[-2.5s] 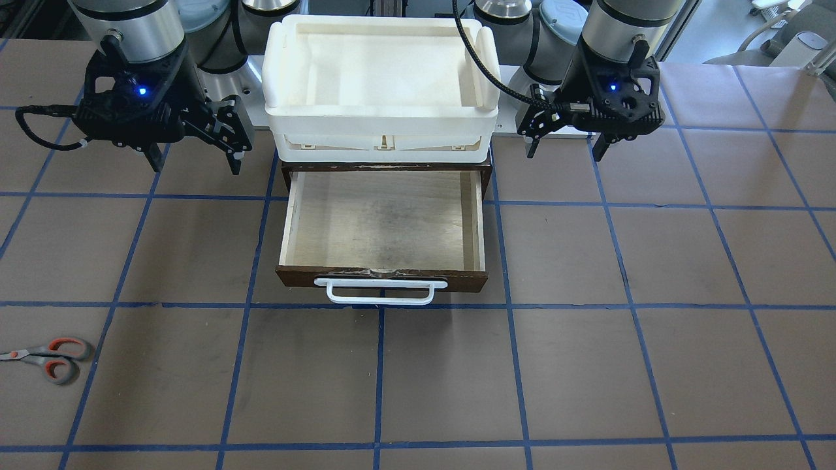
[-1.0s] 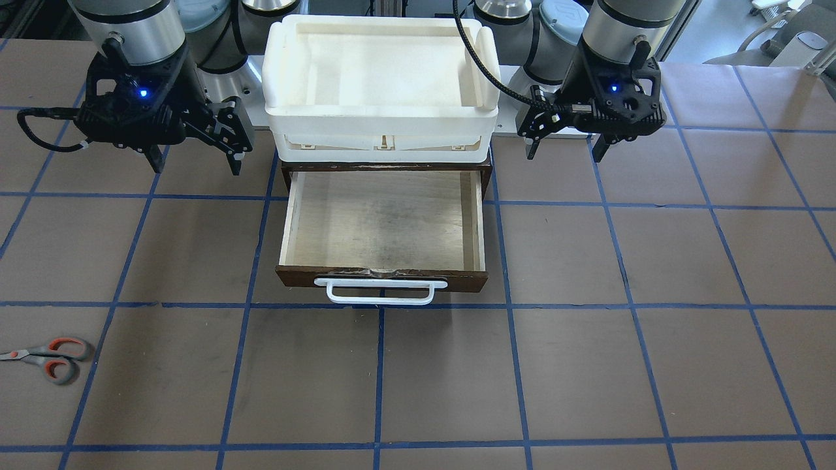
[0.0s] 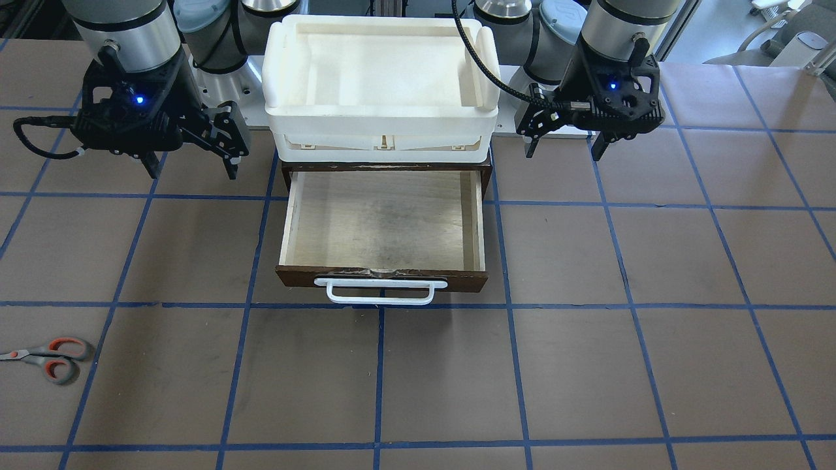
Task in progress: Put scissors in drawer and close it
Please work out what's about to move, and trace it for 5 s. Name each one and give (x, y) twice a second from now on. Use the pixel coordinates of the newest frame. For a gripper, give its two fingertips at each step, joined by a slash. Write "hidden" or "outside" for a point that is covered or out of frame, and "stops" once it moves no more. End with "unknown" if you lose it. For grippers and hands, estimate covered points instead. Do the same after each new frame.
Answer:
robot's right gripper: (247, 171)/(183, 172) (210, 176)/(144, 193) (155, 186)/(96, 219) (111, 206)/(67, 252) (81, 248)/(46, 297) (63, 276)/(33, 325) (65, 292)/(42, 340) (70, 295)/(53, 341) (82, 296)/(67, 341) (87, 296)/(74, 340) (87, 303)/(79, 334)

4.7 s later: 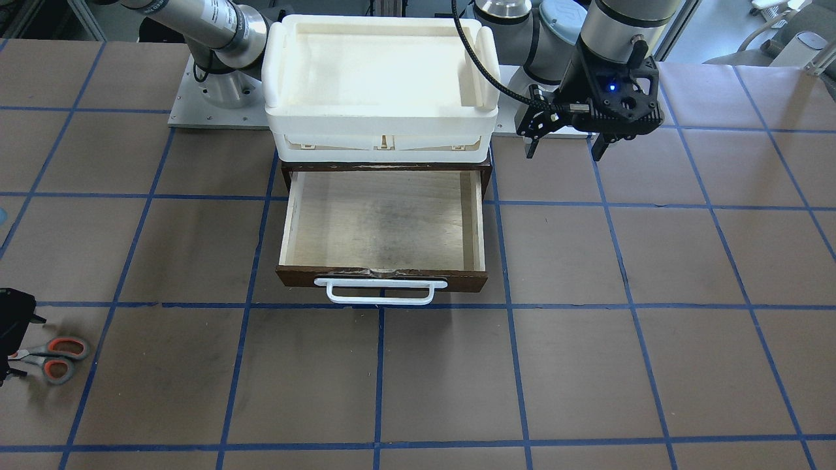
scissors with orange and grey handles: (42, 358) (44, 349) (45, 348) (60, 334) (78, 317) (164, 293) (260, 267) (319, 252) (377, 237) (391, 235) (392, 237)
robot's right gripper: (87, 297)/(75, 339) (86, 310)/(82, 329) (81, 312)/(79, 327) (64, 314)/(60, 329) (95, 298)/(92, 315) (180, 273)/(178, 291) (271, 244)/(268, 261) (341, 219)/(338, 236) (387, 208)/(386, 224) (399, 207)/(398, 222) (399, 205)/(397, 219)

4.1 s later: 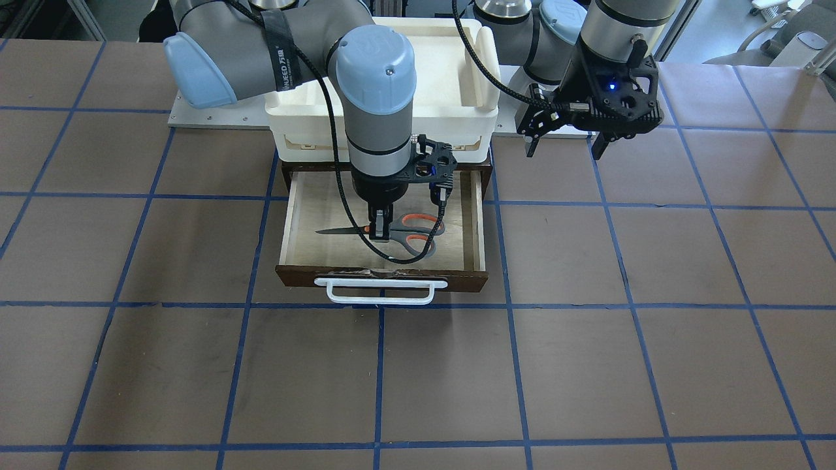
robot's left gripper: (597, 147)/(536, 146) (597, 148)/(536, 146) (597, 147)/(536, 146) (598, 148)/(536, 147) (596, 150)/(535, 148) (594, 189)/(533, 191) (541, 255)/(479, 261) (494, 301)/(433, 307) (454, 311)/(397, 318) (448, 318)/(395, 325) (451, 301)/(399, 308)
robot's right gripper: (393, 208)/(391, 223) (399, 206)/(398, 221) (399, 204)/(397, 219) (400, 190)/(391, 227) (375, 196)/(336, 234) (266, 198)/(204, 216) (206, 185)/(141, 191) (215, 166)/(149, 168) (241, 153)/(178, 159) (242, 150)/(180, 156) (244, 147)/(182, 152)

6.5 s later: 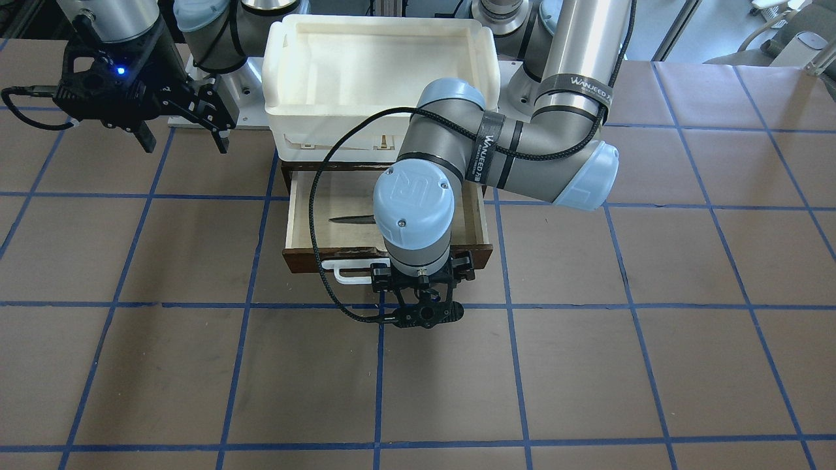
scissors with orange and grey handles: (393, 223) (393, 212) (393, 201) (393, 193) hidden hidden hidden hidden hidden hidden hidden
wooden drawer with white handle: (388, 217) (389, 206) (390, 196) (390, 186) (390, 179) (389, 174) (389, 171) (388, 168) (388, 165) stops
robot's left gripper: (460, 265)/(410, 272) (465, 250)/(415, 256) (468, 236)/(418, 243) (471, 227)/(421, 233) (475, 214)/(426, 221) (477, 205)/(428, 213) (481, 190)/(432, 199) (480, 185)/(432, 194) (479, 174)/(430, 183) (480, 170)/(431, 179) (475, 163)/(427, 172)

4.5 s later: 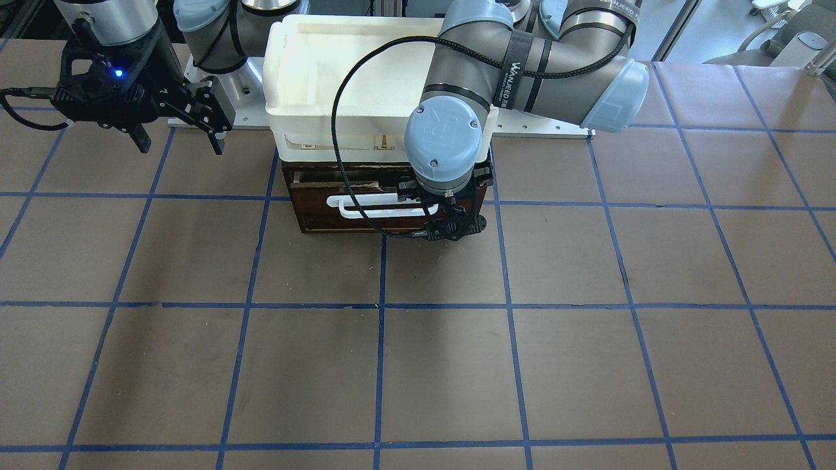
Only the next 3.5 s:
robot's left gripper: (480, 170)/(431, 179) (475, 162)/(426, 171) (474, 159)/(426, 169) (490, 167)/(439, 178) (555, 177)/(497, 189) (607, 170)/(544, 182) (611, 161)/(547, 171) (609, 160)/(546, 169)

